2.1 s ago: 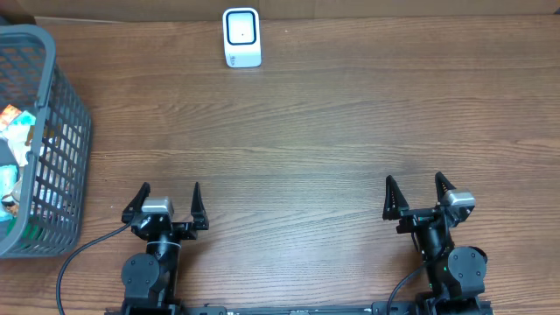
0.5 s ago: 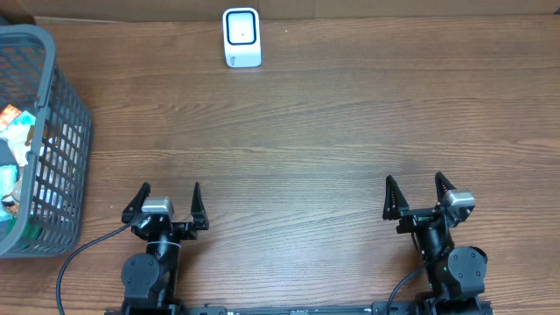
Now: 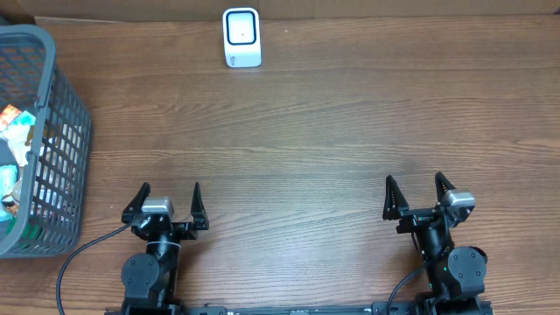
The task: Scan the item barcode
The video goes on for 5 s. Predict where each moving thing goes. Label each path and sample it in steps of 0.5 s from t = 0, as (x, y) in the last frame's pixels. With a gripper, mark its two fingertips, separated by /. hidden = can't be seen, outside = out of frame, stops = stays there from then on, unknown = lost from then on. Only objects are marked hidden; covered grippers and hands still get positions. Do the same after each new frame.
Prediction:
robot's left gripper: (149, 184)/(196, 184) (149, 184)/(196, 184) (149, 184)/(196, 184) (149, 184)/(196, 184) (150, 184)/(197, 184) (134, 171)/(186, 170) (120, 107)/(179, 104) (136, 84)/(192, 79) (32, 119)/(76, 78) outside outside

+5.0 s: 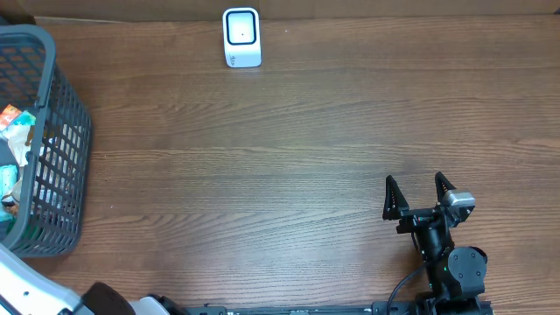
robot's left gripper: outside outside outside outside/(19, 184) (4, 239)/(32, 196) (11, 250)/(39, 209) (7, 241)/(34, 200) (16, 215)/(47, 178) (21, 198)/(54, 164) outside/(25, 181) outside/(9, 212)

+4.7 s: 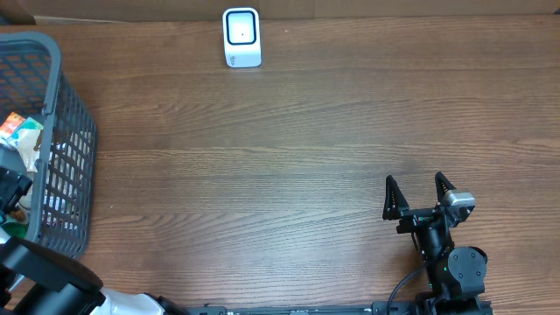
green-lidded jar: (17, 229) (14, 234) (14, 235) (14, 234) (13, 229) (10, 156) (8, 73) (138, 72) (233, 99) (264, 126) (278, 141)
robot's left gripper: outside/(23, 195) outside/(7, 213) (1, 263)/(26, 223) (5, 254)/(23, 224) (5, 251)/(22, 222) outside outside/(3, 57) (119, 61)/(153, 48) (218, 95)/(249, 94) (259, 124)/(285, 128) (265, 128)/(291, 132)

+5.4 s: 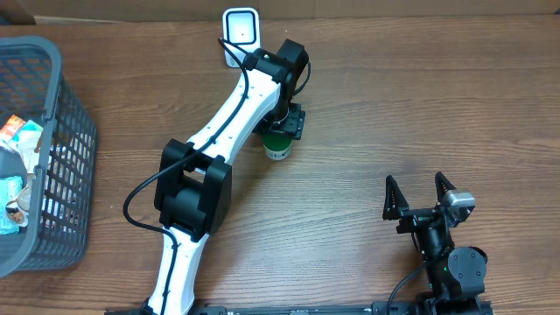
robot's left gripper: (263, 132)/(293, 136) (250, 86)/(293, 89) (108, 39)/(165, 20) outside outside outside/(12, 155) (6, 187)/(36, 161) (16, 190)/(45, 168) (40, 181)/(50, 174) (42, 177)/(42, 177) (15, 178)/(39, 160)

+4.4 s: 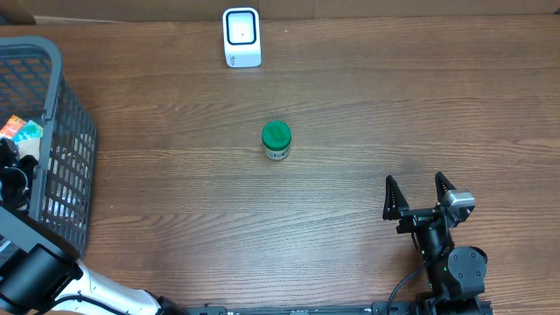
beige and brown snack bag: (31, 179) (31, 179) (31, 179) (31, 179) (31, 180) (26, 172) (22, 164) (43, 151) (104, 130) (164, 109) (202, 114)
robot's left gripper: (47, 180)/(47, 180) (18, 169)/(26, 162) (18, 190)/(54, 165) (31, 191)/(64, 169) (53, 176)/(57, 173) (42, 173)/(42, 173) (18, 161)/(18, 161) outside (25, 43)/(25, 43) (163, 70)/(164, 70) (211, 102)/(211, 102)

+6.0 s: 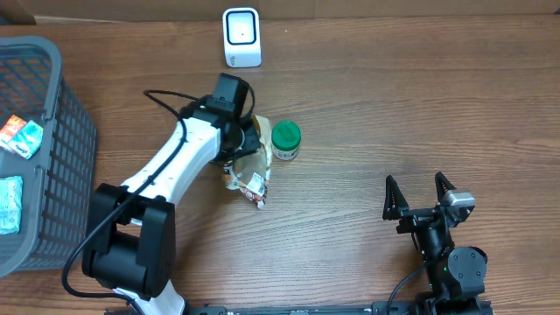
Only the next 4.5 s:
robot's left gripper: (241, 149)/(251, 146) (219, 149)/(243, 141) (127, 79)/(162, 68) outside outside outside/(16, 186) outside/(27, 193) (14, 203)/(15, 203) outside (15, 80)/(15, 80)

